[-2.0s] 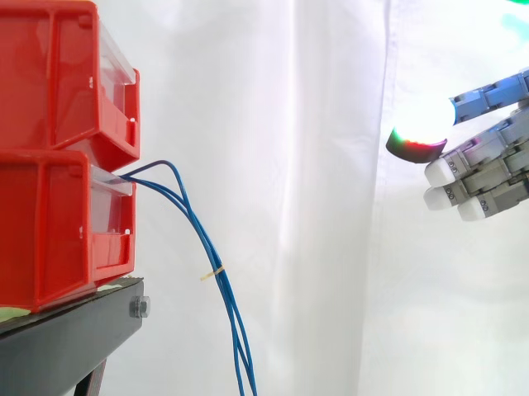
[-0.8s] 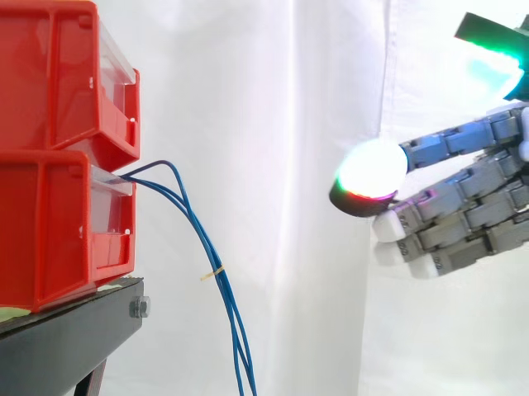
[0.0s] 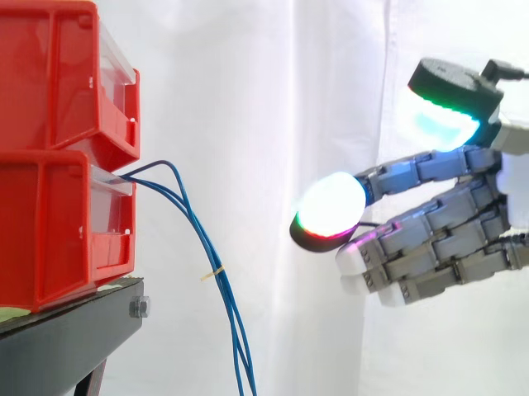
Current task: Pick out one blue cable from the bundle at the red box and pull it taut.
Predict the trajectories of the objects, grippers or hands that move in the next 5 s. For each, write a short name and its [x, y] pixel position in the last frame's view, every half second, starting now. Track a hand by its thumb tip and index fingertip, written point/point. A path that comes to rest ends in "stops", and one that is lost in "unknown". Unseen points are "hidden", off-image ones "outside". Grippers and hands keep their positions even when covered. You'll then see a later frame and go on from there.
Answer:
five-fingered robot hand: [412, 120]/[318, 205] [384, 156]/[294, 235] [357, 207]/[278, 277] [317, 237]/[246, 305] [300, 256]/[229, 321] [271, 260]/[195, 323] [246, 264]/[170, 322] [239, 267]/[176, 306] [234, 269]/[181, 293] [232, 271]/[181, 295] [231, 270]/[186, 291]

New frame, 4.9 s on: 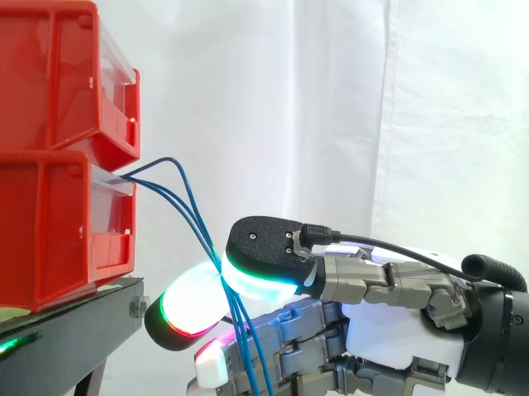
blue cable bundle: [213, 252] [217, 248] [205, 253] [216, 251] [235, 248] [253, 247] [260, 249] [263, 247] [265, 244] [266, 241] [267, 239]
five-fingered robot hand: [232, 274]/[187, 295] [227, 253]/[184, 274] [217, 256]/[179, 283] [221, 244]/[188, 270] [241, 240]/[214, 266] [274, 247]/[250, 271] [286, 253]/[262, 277] [282, 247]/[264, 278] [276, 238]/[265, 278] [272, 235]/[252, 279] [268, 230]/[242, 291]

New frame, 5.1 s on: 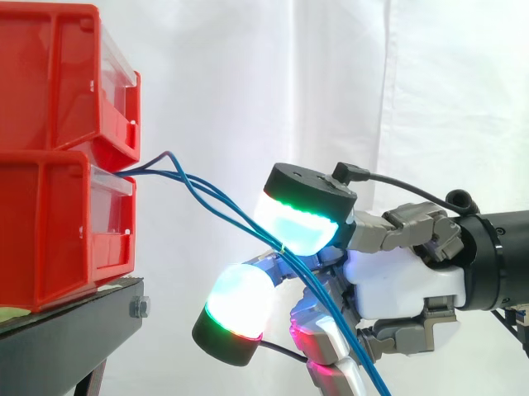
blue cable bundle: [267, 238] [266, 236] [270, 234] [271, 239] [280, 241] [297, 239] [314, 237] [309, 236] [304, 235] [298, 234] [293, 238]
five-fingered robot hand: [268, 229]/[240, 294] [267, 198]/[237, 290] [284, 199]/[240, 281] [284, 219]/[242, 269] [283, 227]/[248, 260] [291, 220]/[260, 253] [299, 214]/[272, 247] [296, 205]/[273, 252] [292, 197]/[274, 257] [288, 189]/[275, 262] [299, 225]/[274, 263]

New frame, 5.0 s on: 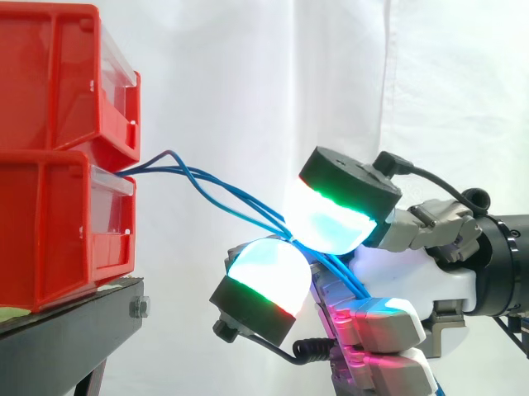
blue cable bundle: [293, 238] [293, 235] [293, 239] [292, 245] [291, 244] [288, 241] [284, 235] [282, 228] [281, 227] [279, 231] [277, 234]
five-fingered robot hand: [299, 225]/[274, 263] [295, 212]/[269, 263] [283, 213]/[269, 264] [285, 231]/[271, 264] [280, 226]/[273, 265] [276, 221]/[275, 265] [282, 220]/[274, 261] [294, 220]/[276, 258] [296, 220]/[276, 258] [288, 220]/[273, 260] [279, 221]/[270, 262]

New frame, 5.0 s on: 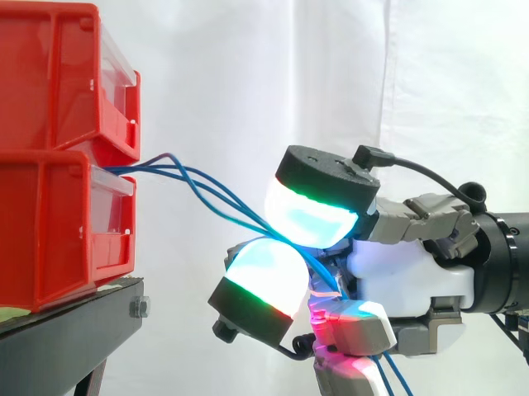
blue cable bundle: [277, 234] [280, 227] [282, 228] [278, 224] [278, 230] [286, 239] [275, 227] [282, 224] [286, 221] [288, 229] [286, 236]
five-fingered robot hand: [279, 221]/[270, 262] [297, 224]/[274, 257] [286, 201]/[273, 255] [291, 212]/[274, 254] [279, 183]/[260, 256] [276, 222]/[260, 257] [296, 225]/[269, 251] [310, 213]/[269, 252] [288, 198]/[277, 249] [264, 203]/[271, 251] [274, 217]/[264, 255]

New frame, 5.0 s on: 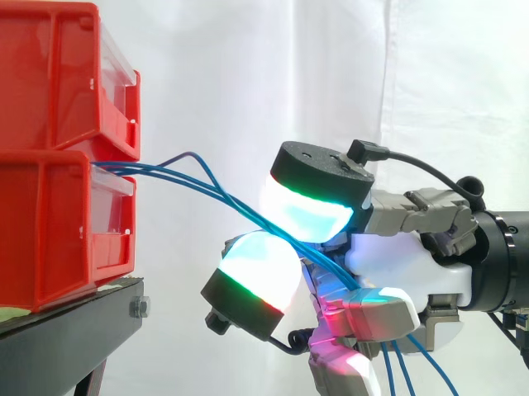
blue cable bundle: [286, 236] [284, 225] [287, 226] [289, 223] [289, 215] [293, 208] [303, 203] [313, 199] [316, 194] [313, 184] [297, 189]
five-fingered robot hand: [274, 217]/[264, 255] [295, 217]/[270, 243] [313, 226]/[280, 235] [327, 231]/[287, 228] [333, 230]/[289, 219] [338, 224]/[293, 212] [341, 213]/[297, 205] [343, 202]/[301, 198] [347, 198]/[302, 191] [358, 214]/[315, 181] [367, 233]/[321, 175]

